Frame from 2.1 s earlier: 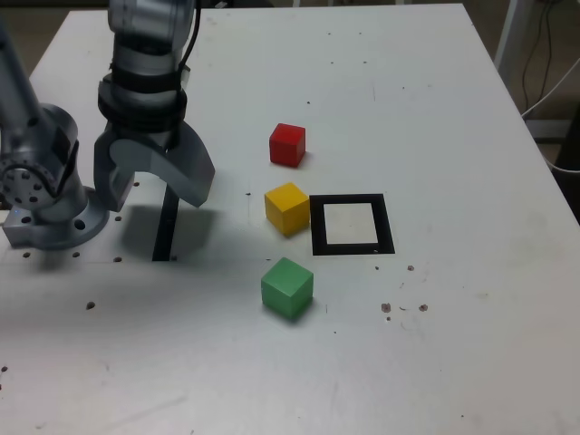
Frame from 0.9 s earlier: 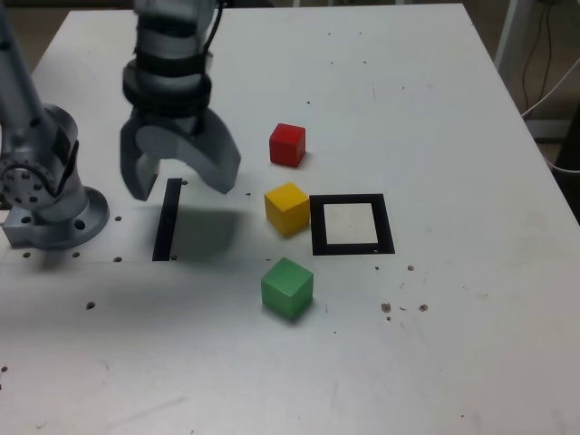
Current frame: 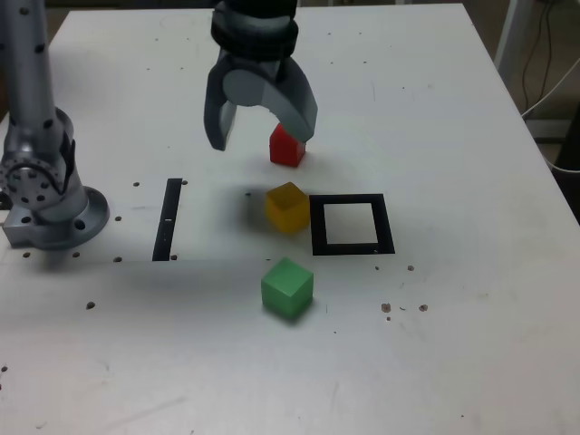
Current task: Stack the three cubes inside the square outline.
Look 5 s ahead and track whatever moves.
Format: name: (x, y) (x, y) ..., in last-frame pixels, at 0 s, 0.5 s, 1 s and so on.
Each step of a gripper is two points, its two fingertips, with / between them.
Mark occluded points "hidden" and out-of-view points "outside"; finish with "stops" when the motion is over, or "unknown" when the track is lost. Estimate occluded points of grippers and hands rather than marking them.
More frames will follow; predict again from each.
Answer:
red cube: (287, 145) (287, 145) (287, 145) (287, 145) (287, 145) (287, 145) (287, 145) (284, 145) (286, 137) (309, 131) (345, 153)
gripper: (303, 162)/(227, 141) (317, 138)/(246, 119) (320, 134)/(251, 114) (322, 139)/(256, 112) (321, 147)/(257, 120) (322, 168)/(262, 142) (292, 164)/(267, 154) (292, 165)/(269, 155) (292, 164)/(268, 154) (321, 144)/(295, 135) (368, 173)/(339, 166)

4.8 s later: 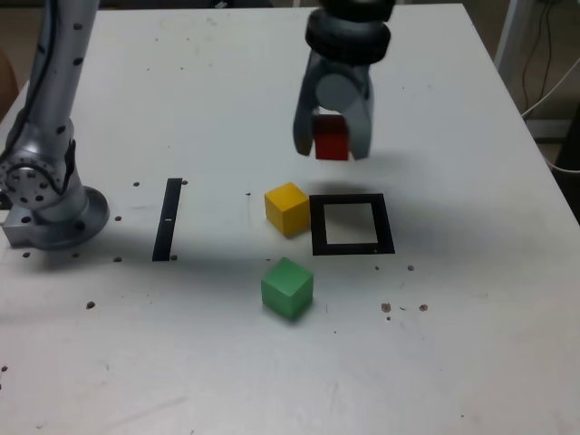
red cube: (332, 138) (365, 177) (361, 193) (356, 210) stops
gripper: (346, 160)/(318, 153) (377, 198)/(347, 192) (377, 217)/(348, 210) (365, 231)/(337, 225) (405, 241)/(333, 224) (401, 220)/(325, 205) (388, 186)/(310, 172) (355, 185)/(277, 169) (331, 189)/(253, 173) (316, 197)/(242, 168) (303, 213)/(242, 168)

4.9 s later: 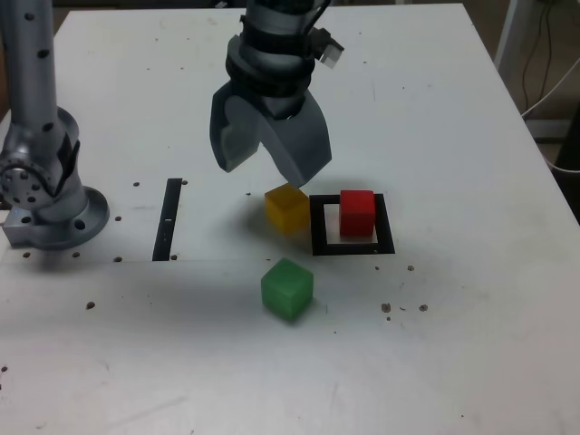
yellow cube: (287, 209) (287, 209) (287, 209) (286, 209) (285, 209) (276, 206) (269, 202) (272, 178) (299, 150) (334, 158) (348, 170)
gripper: (305, 209)/(242, 165) (297, 224)/(241, 176) (311, 235)/(256, 188) (308, 243)/(257, 196) (301, 243)/(255, 203) (280, 221)/(258, 203) (280, 221)/(258, 203) (282, 202)/(258, 184) (314, 166)/(284, 152) (355, 179)/(322, 172) (367, 192)/(334, 184)

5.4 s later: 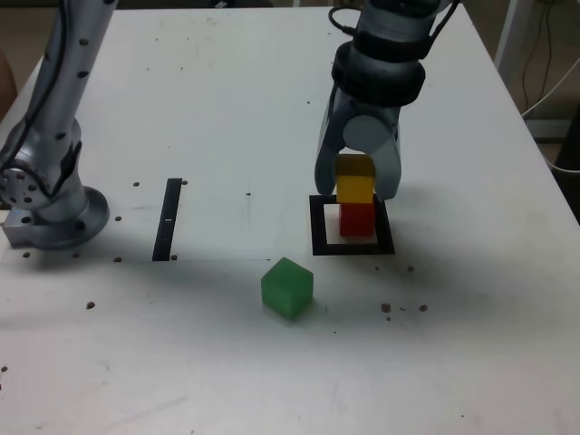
yellow cube: (354, 179) (357, 186) (358, 188) stops
gripper: (369, 199)/(337, 191) (383, 209)/(339, 197) (400, 215)/(333, 196) (409, 187)/(327, 168) (368, 182)/(283, 161) (327, 246)/(239, 215) (327, 276)/(237, 242) (325, 293)/(245, 242) (324, 301)/(250, 243) (331, 324)/(260, 266) (331, 338)/(262, 281)

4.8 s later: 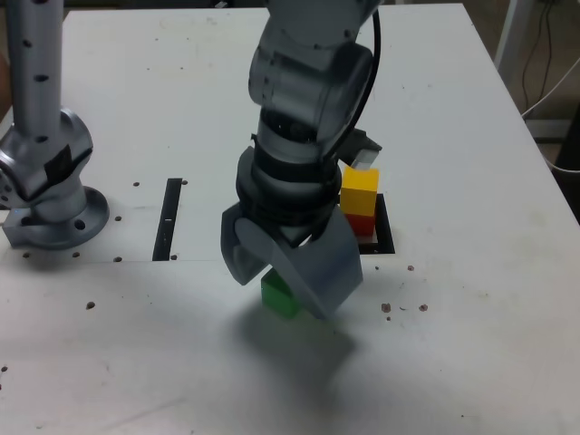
green cube: (287, 288) (291, 293) (292, 295) (292, 295) (291, 283) (301, 238) (333, 177) (355, 149) (356, 153) (356, 157) (359, 163)
gripper: (330, 331)/(259, 273) (330, 347)/(264, 292) (296, 326)/(266, 302) (295, 321)/(270, 301) (296, 321)/(271, 301) (308, 267)/(280, 248) (348, 205)/(316, 193) (382, 170)/(349, 164) (370, 181)/(339, 174) (369, 183)/(338, 176) (406, 195)/(339, 179)

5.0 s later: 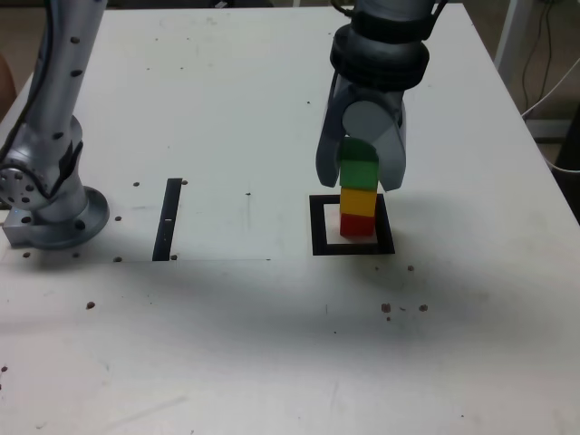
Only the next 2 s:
gripper: (406, 195)/(339, 179) (415, 196)/(331, 175) (412, 155)/(323, 140) (338, 154)/(252, 139) (266, 183)/(185, 174)

